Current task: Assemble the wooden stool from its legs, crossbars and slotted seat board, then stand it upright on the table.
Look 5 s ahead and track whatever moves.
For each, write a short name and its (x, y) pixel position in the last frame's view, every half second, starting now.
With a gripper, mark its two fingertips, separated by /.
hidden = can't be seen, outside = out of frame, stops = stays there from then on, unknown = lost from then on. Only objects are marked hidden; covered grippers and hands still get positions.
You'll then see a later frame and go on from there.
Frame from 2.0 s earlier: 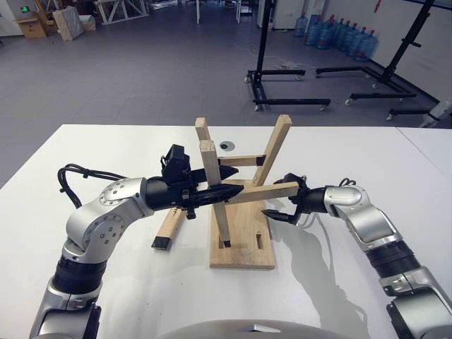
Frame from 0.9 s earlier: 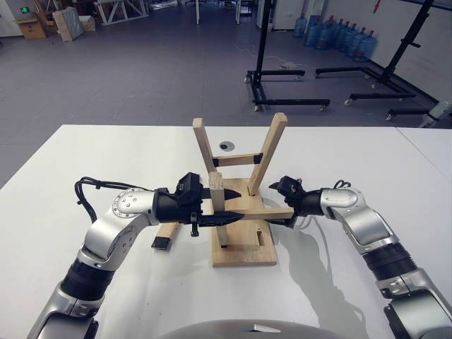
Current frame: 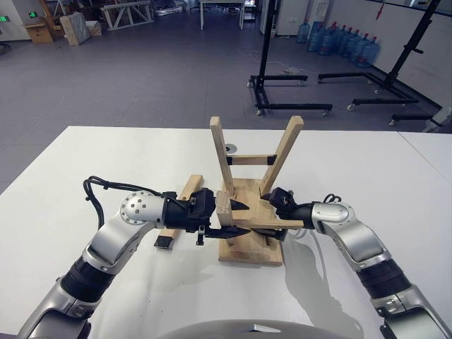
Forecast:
wooden stool leg: (179, 211) (177, 211) (176, 211) (176, 211) (177, 211) (177, 211) (147, 155) (133, 111) (182, 111) (230, 110) (268, 112)
left gripper: (251, 231)/(249, 208) (249, 225)/(246, 203) (236, 237)/(230, 209) (218, 240)/(204, 210) (183, 213)/(150, 204) (181, 223)/(160, 219) (151, 173)/(130, 170) (136, 135)/(114, 132) (174, 141)/(156, 134) (212, 147)/(197, 137) (243, 153)/(231, 140)
right gripper: (249, 228)/(260, 198) (247, 226)/(258, 197) (246, 226)/(257, 197) (246, 225)/(258, 196) (252, 225)/(265, 196) (253, 225)/(266, 196) (260, 215)/(276, 191) (265, 197)/(285, 179) (268, 149)/(287, 140) (271, 102)/(289, 101) (273, 65)/(289, 70)

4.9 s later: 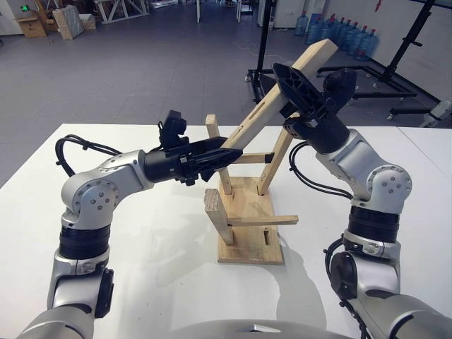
slotted wooden seat board: (249, 220) (249, 220) (249, 220) (248, 220) (244, 221) (237, 222) stops
wooden stool leg: (220, 217) (220, 217) (219, 217) (218, 217) (211, 216) (200, 213) stops
wooden stool leg: (268, 110) (263, 125) (283, 147) (321, 179) (315, 205) (298, 213) (296, 210) (296, 209) (294, 213) (295, 220) (289, 221)
wooden crossbar: (263, 221) (263, 221) (262, 221) (261, 221) (255, 222) (244, 222) stops
left gripper: (243, 152)/(230, 139) (241, 150)/(230, 136) (202, 123)/(187, 115) (142, 101)/(121, 101) (136, 118)/(115, 119) (141, 121)/(121, 122) (148, 124)/(127, 126) (154, 127)/(134, 128) (158, 129)/(137, 129) (161, 131)/(140, 131) (163, 133)/(142, 133)
right gripper: (273, 64)/(290, 70) (263, 83)/(278, 85) (277, 117)/(286, 115) (309, 161)/(311, 151) (299, 194)/(301, 179) (283, 206)/(285, 189) (281, 201)/(282, 185) (280, 201)/(281, 184) (278, 207)/(279, 189) (276, 218)/(278, 198) (269, 222)/(272, 200)

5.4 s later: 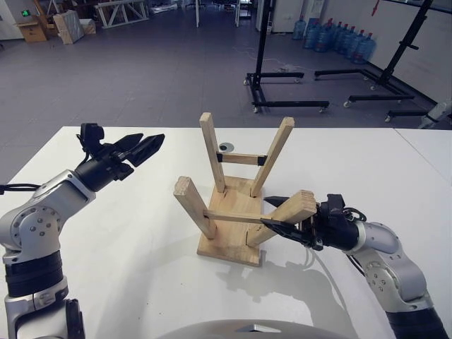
slotted wooden seat board: (232, 220) (220, 208) (208, 192) (205, 190) (206, 190) (207, 192) (209, 196) (211, 201) (212, 204) stops
wooden stool leg: (196, 208) (178, 190) (167, 169) (166, 165) (168, 165) (170, 166) (170, 171) (171, 177) stops
wooden stool leg: (280, 219) (252, 207) (226, 190) (222, 189) (229, 189) (235, 191) (236, 193) (237, 196) (237, 199) (233, 201) (228, 203)
wooden stool leg: (213, 153) (206, 143) (203, 130) (203, 128) (203, 128) (203, 128) (202, 132) (202, 137) (202, 139) (201, 139) (206, 140)
wooden stool leg: (273, 157) (262, 151) (253, 142) (251, 142) (252, 142) (254, 142) (255, 144) (256, 146) (257, 147) (256, 148) (259, 151)
wooden crossbar: (239, 217) (217, 201) (199, 181) (197, 178) (199, 181) (202, 184) (203, 188) (204, 192) (204, 195) (202, 196) (201, 194)
wooden crossbar with black ends: (242, 159) (233, 150) (227, 139) (226, 138) (226, 138) (227, 138) (227, 142) (227, 145) (227, 147) (227, 147) (230, 149)
left gripper: (165, 134)/(143, 133) (176, 130)/(146, 112) (193, 123)/(159, 83) (181, 113)/(149, 77) (124, 79)/(83, 61) (85, 60)/(37, 57) (116, 107)/(72, 103) (148, 155)/(106, 149) (169, 176)/(132, 169) (175, 160)/(145, 151) (183, 144)/(158, 134)
right gripper: (261, 220)/(263, 198) (232, 206)/(237, 186) (207, 187)/(215, 169) (204, 183)/(212, 167) (211, 186)/(219, 170) (216, 190)/(224, 174) (213, 199)/(222, 181) (211, 209)/(220, 188) (212, 210)/(223, 188) (220, 199)/(234, 176) (234, 183)/(251, 160)

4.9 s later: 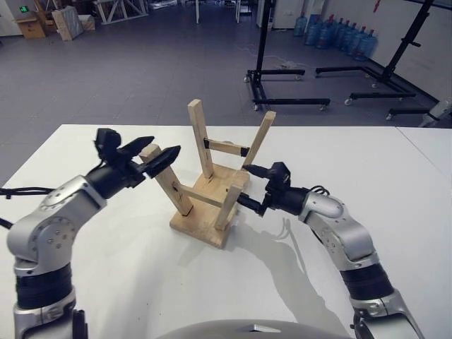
slotted wooden seat board: (210, 205) (220, 203) (230, 202) (235, 201) (235, 202) (236, 202) (242, 219) (251, 240) (257, 257) (255, 255) (253, 254)
wooden stool leg: (167, 180) (180, 168) (193, 155) (198, 150) (199, 150) (200, 150) (203, 169) (207, 192) (210, 211) stops
wooden stool leg: (230, 203) (218, 199) (206, 195) (201, 193) (201, 193) (201, 193) (204, 193) (207, 193) (210, 192) (208, 191) (207, 190)
wooden stool leg: (201, 139) (226, 141) (252, 143) (263, 144) (264, 145) (265, 145) (266, 167) (268, 194) (268, 215) stops
wooden stool leg: (256, 148) (270, 162) (285, 177) (291, 183) (292, 183) (292, 184) (290, 186) (288, 187) (286, 188) stops
wooden crossbar: (201, 196) (201, 183) (201, 169) (201, 163) (201, 164) (202, 164) hidden hidden hidden hidden hidden
wooden crossbar with black ends: (227, 148) (245, 154) (264, 161) (272, 164) (272, 165) (273, 166) (273, 178) (273, 192) (272, 204) stops
left gripper: (180, 146)/(155, 137) (194, 134)/(171, 123) (207, 123)/(187, 110) (213, 134)/(195, 119) (215, 160)/(197, 144) (216, 185)/(199, 168) (216, 178)/(203, 168) (216, 162)/(207, 161) (209, 163)/(204, 165) (176, 234)/(170, 216) (142, 306)/(137, 267)
right gripper: (226, 190)/(243, 167) (267, 155)/(281, 131) (309, 121)/(319, 95) (317, 123)/(324, 100) (304, 150)/(307, 131) (290, 177)/(291, 163) (281, 177)/(282, 169) (273, 169)/(274, 169) (275, 172)/(276, 176) (316, 222)/(315, 210) (356, 271)/(354, 245)

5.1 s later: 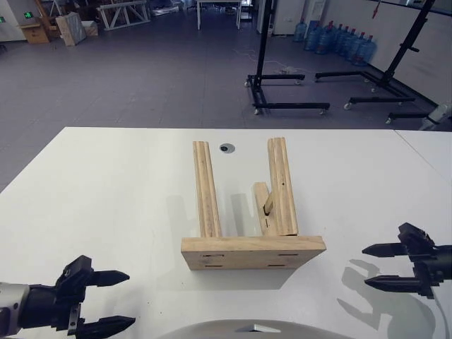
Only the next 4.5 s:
slotted wooden seat board: (253, 254) (253, 252) (253, 250) (247, 210) (238, 144) (229, 123) (229, 127) (226, 125) (225, 119) (218, 119)
wooden stool leg: (208, 208) (208, 207) (208, 207) (205, 193) (201, 171) (193, 169) (191, 175) (189, 173) (189, 169) (184, 169)
wooden stool leg: (207, 189) (206, 188) (206, 188) (204, 173) (201, 149) hidden (197, 142) (195, 140) (194, 138) (190, 137)
wooden stool leg: (266, 213) (266, 212) (266, 212) (265, 197) (263, 173) (258, 172) (258, 179) (256, 175) (255, 169) (250, 169)
wooden stool leg: (282, 186) (282, 185) (281, 184) (275, 169) (266, 145) (253, 133) (251, 144) (250, 141) (249, 137) (246, 136)
wooden crossbar with black ends: (270, 203) (269, 202) (269, 200) hidden hidden hidden (255, 153) (253, 150) (252, 146) (248, 145)
left gripper: (136, 320)/(130, 277) (163, 297)/(158, 264) (190, 275)/(186, 250) (197, 221)/(193, 209) (190, 147)/(186, 150) (185, 117)/(182, 129) (189, 120)/(184, 135) (199, 118)/(187, 143) (195, 117)/(183, 142) (109, 64)/(98, 95)
right gripper: (364, 281)/(362, 251) (331, 272)/(332, 247) (298, 262)/(303, 243) (281, 215)/(287, 206) (275, 142)/(279, 147) (264, 116)/(268, 126) (264, 120)/(267, 132) (266, 114)/(269, 132) (285, 99)/(283, 128) (319, 124)/(325, 146)

